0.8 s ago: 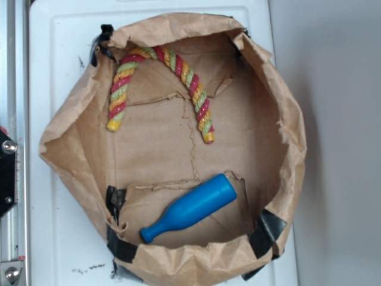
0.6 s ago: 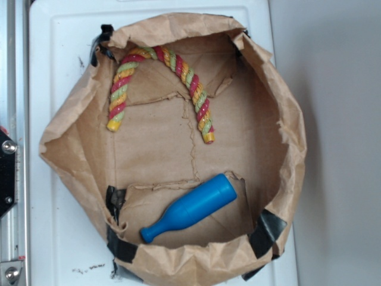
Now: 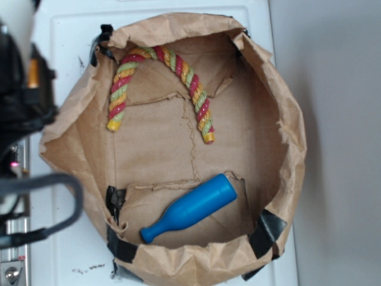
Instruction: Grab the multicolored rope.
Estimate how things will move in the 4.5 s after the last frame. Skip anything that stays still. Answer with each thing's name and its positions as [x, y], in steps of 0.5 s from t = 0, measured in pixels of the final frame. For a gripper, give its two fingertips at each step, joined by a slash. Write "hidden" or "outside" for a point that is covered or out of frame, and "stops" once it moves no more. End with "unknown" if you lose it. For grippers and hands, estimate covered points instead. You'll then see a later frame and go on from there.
multicolored twisted rope: [176, 64] [176, 64] [176, 64] [176, 64] [176, 64] [176, 64] [176, 64] [177, 64] [180, 67] [181, 72]
black robot gripper: outside [146, 134]/[149, 77] [170, 132]/[175, 77] [182, 131]/[188, 77] [185, 130]/[195, 77] [183, 119]/[203, 74] [185, 112]/[211, 71] [194, 111]/[221, 72] [207, 109]/[229, 82] [210, 109]/[225, 92]

